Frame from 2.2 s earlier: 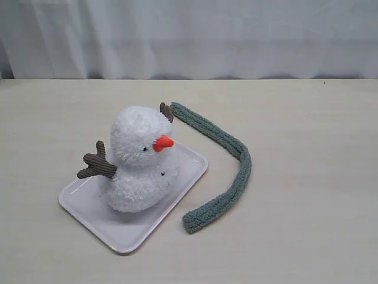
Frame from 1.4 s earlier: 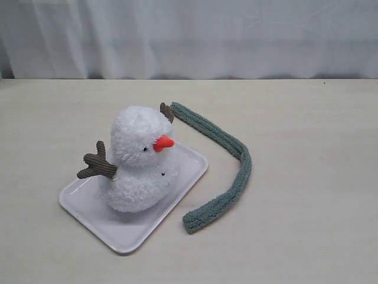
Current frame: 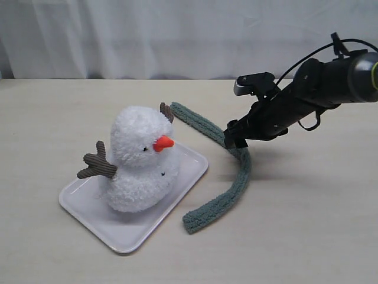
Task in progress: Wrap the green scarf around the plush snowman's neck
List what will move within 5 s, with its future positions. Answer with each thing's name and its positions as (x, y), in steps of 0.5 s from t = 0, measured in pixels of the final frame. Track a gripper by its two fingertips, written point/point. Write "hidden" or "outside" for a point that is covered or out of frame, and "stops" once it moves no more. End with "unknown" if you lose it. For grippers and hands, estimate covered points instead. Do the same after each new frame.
green fleece scarf: (221, 166) (221, 167) (230, 158) (245, 143) (236, 134) (191, 134) (174, 165) (163, 180) (151, 157) (147, 153) (146, 160)
robot's right gripper: (227, 145)/(256, 137) (226, 155)/(253, 146) (232, 153)/(244, 149) (240, 131)/(242, 131) (249, 64)/(251, 63) (182, 59)/(183, 55) (145, 164)/(142, 160) (140, 128)/(137, 127) (135, 93)/(132, 91) (119, 99)/(117, 97) (116, 97)/(114, 95)

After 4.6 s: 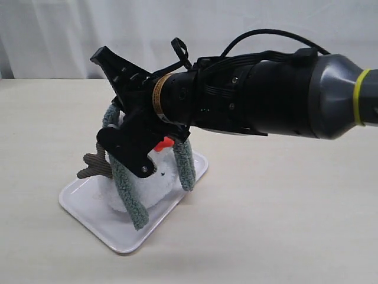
robot's right gripper: (120, 102)/(118, 100) (113, 103)/(111, 100) (119, 111)/(118, 109) (122, 118)/(107, 81) (125, 105)/(136, 65) (127, 103)/(150, 71) (132, 118)/(159, 92) (149, 105)/(151, 103) (186, 111)/(188, 110) (113, 129)/(131, 124) (103, 220)/(138, 195)

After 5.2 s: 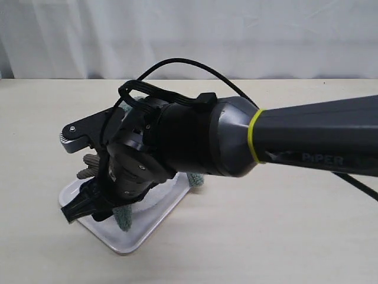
green fleece scarf: (145, 156) (147, 151) (148, 146) (150, 150) (149, 155) (146, 141) (150, 150) (150, 157) (151, 159) (151, 163) (150, 162)
robot's right gripper: (100, 207)/(135, 186) (120, 206)/(128, 200) (131, 183)/(134, 181) (143, 178)/(145, 175) (141, 198)/(143, 195) (125, 155)/(126, 152) (151, 183)/(152, 181) (146, 196)/(147, 194) (149, 203)/(150, 200) (165, 202)/(166, 200) (161, 216)/(166, 180)

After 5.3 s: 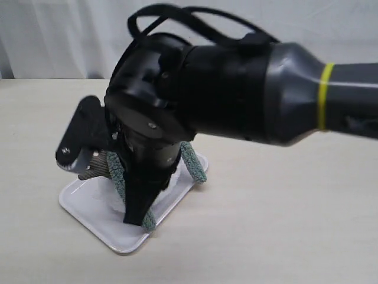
green fleece scarf: (149, 162) (149, 162) (149, 162) (149, 162) (152, 168) (154, 172) (155, 174) (153, 171) stops
robot's right gripper: (146, 182)/(151, 162) (122, 103)/(125, 102) (101, 113)/(103, 111) (108, 104)/(110, 103) (115, 125)/(117, 123) (117, 139)/(119, 137) (114, 136)/(118, 132) (103, 93)/(122, 79) (200, 101)/(219, 91) (207, 142)/(223, 128) (197, 159)/(207, 140)

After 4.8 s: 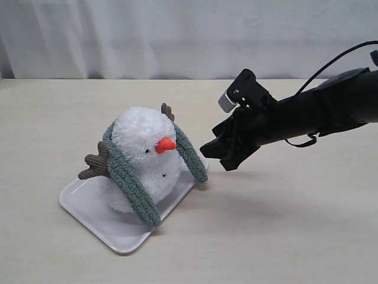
green fleece scarf: (151, 170) (151, 170) (151, 170) (150, 170) (149, 170) (147, 172) (147, 174) (147, 176) (146, 177) (144, 177) (146, 175)
robot's right gripper: (202, 154)/(214, 136) (198, 161)/(205, 146) (189, 161)/(189, 160) (186, 180)/(197, 159) (182, 172)/(183, 169) (181, 172)/(182, 170) (181, 186)/(182, 184) (178, 190)/(179, 188) (164, 203)/(164, 201) (162, 211)/(169, 189) (174, 204)/(185, 175)

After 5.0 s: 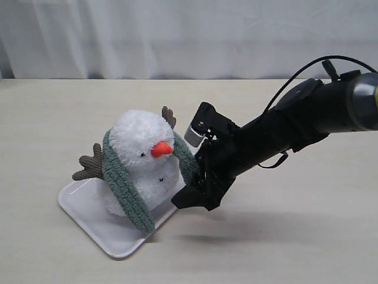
green fleece scarf: (146, 175) (147, 166) (148, 176) stops
robot's right gripper: (174, 204)/(185, 175) (173, 167)/(190, 141) (168, 167)/(179, 143) (133, 211)/(155, 180) (98, 219)/(126, 192) (100, 217)/(127, 191) (117, 240)/(134, 216) (97, 226)/(117, 200) (125, 240)/(130, 208) (117, 217)/(149, 189) (119, 206)/(144, 185)

